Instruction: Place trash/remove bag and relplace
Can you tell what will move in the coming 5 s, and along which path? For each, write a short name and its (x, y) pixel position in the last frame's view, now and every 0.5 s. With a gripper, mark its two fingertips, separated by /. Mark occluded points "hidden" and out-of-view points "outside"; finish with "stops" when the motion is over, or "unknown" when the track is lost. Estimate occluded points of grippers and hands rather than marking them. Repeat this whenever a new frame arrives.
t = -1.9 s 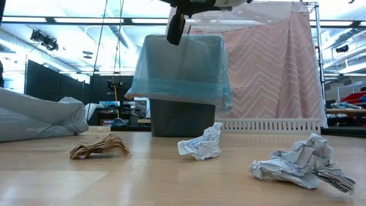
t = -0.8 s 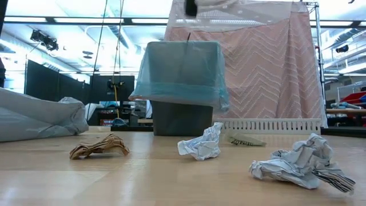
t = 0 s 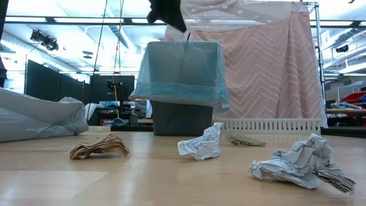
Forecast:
pale green printed wrapper: (243, 139) (243, 139) (243, 139) (243, 139) (243, 139) (242, 109) (240, 34) hidden hidden hidden hidden
robot's left gripper: (184, 32)/(185, 32) (188, 26)/(191, 20) outside (155, 1)/outside (154, 19)/(156, 9) (153, 23)/(155, 14) (153, 23)/(155, 13) (153, 24)/(155, 14) (154, 21)/(155, 11) (153, 11)/outside (130, 1)/outside
robot's right gripper: outside outside/(274, 3) (283, 25)/(269, 41) (253, 91)/(251, 98) (252, 124)/(246, 126) (232, 152)/(233, 152) (227, 62)/(227, 62) (213, 1)/(213, 1) (196, 32)/(196, 32) (189, 14)/(192, 23) outside

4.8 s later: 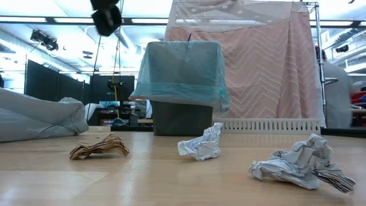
crumpled brown paper: (100, 147) (97, 148) (95, 148) (93, 149) (98, 149) (175, 24) hidden hidden hidden hidden hidden
robot's left gripper: outside (131, 4)/outside (132, 89)/(125, 78) (123, 159)/(115, 159) (117, 178)/(117, 178) (194, 24)/(194, 24) (188, 2)/(188, 2) (188, 20)/(190, 19) (184, 0)/outside outside outside
robot's right gripper: outside outside outside outside outside outside outside outside outside outside/(209, 9) (217, 61)/(190, 87)

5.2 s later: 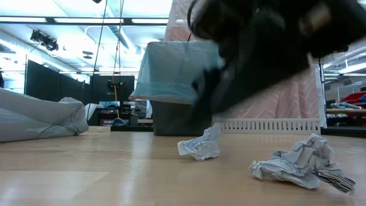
crumpled white paper: (202, 144) (201, 130) (194, 100) hidden hidden hidden hidden hidden hidden hidden hidden
crumpled paper with black stripes: (303, 165) (303, 165) (303, 165) (303, 165) (303, 165) (303, 165) (303, 165) (303, 165) (303, 165) (303, 165) (292, 160)
robot's left gripper: outside outside outside outside outside outside outside outside (147, 2)/outside stops
robot's right gripper: (215, 107)/(189, 122) (200, 151)/(197, 151) (183, 23)/(183, 23) outside (184, 11)/(184, 11) (185, 35)/(186, 38) outside outside (357, 4)/(285, 64) outside/(276, 136) (309, 170)/(239, 162)

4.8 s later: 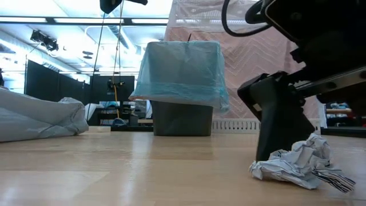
crumpled paper with black stripes: (303, 165) (276, 153) (249, 65) hidden hidden hidden hidden hidden hidden hidden hidden
robot's left gripper: (148, 3)/outside (150, 7)/outside outside outside outside outside (138, 14)/(143, 9) (136, 33)/(141, 25) (132, 68)/(136, 59) (127, 89)/(131, 80) (135, 102)/(139, 93)
robot's right gripper: outside/(263, 170) (272, 169)/(242, 164) (241, 100)/(240, 100) (186, 9)/(186, 9) (185, 18)/(185, 18) (190, 32)/(192, 35) (220, 53)/(223, 57) (237, 87)/(239, 92) (240, 96)/(243, 100) stops

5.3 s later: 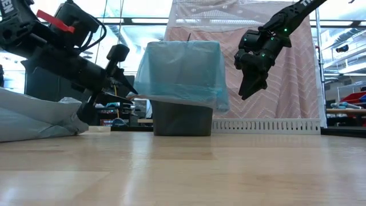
blue trash bag: (182, 75) (182, 75) (182, 75) (181, 75) (181, 75) (181, 75) (178, 74) (179, 72) (185, 68) (188, 60) (191, 51)
dark gray trash bin: (183, 88) (183, 88) (183, 88) (183, 88) (183, 88) (183, 88) (178, 87) (177, 87) (184, 86) (186, 86) (191, 86)
robot's left gripper: (133, 103)/(137, 94) (132, 102)/(134, 99) (134, 97)/(135, 97) (135, 99)/(135, 98) (135, 100)/(135, 99) (135, 102)/(135, 101) (136, 101)/(136, 100) (142, 94)/(142, 94) (152, 68)/(152, 67) (152, 42)/(152, 41) (160, 17)/(160, 16)
robot's right gripper: (240, 95)/(242, 99) (237, 94)/(240, 98) (232, 99)/(236, 104) (221, 103)/(225, 109) (214, 104)/(217, 110) (210, 105)/(214, 111) (207, 108)/(209, 113) (205, 104)/(205, 104) (212, 92)/(212, 92) (220, 77)/(220, 77) (221, 53)/(221, 53)

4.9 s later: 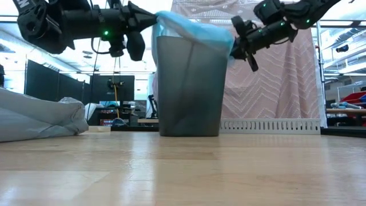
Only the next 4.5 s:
blue trash bag: (191, 52) (192, 47) (193, 35) (194, 35) (194, 39) (185, 39) (178, 39) stops
robot's left gripper: (159, 19)/(159, 18) (159, 17)/(159, 16) outside outside outside (135, 22)/(135, 22) (135, 6)/(135, 6) (147, 12)/(147, 12) (138, 7)/(138, 7) (148, 12)/(148, 12)
robot's right gripper: (220, 59)/(220, 59) (222, 23)/(222, 23) (212, 0)/(212, 0) outside outside (205, 0)/(205, 0) outside outside outside outside

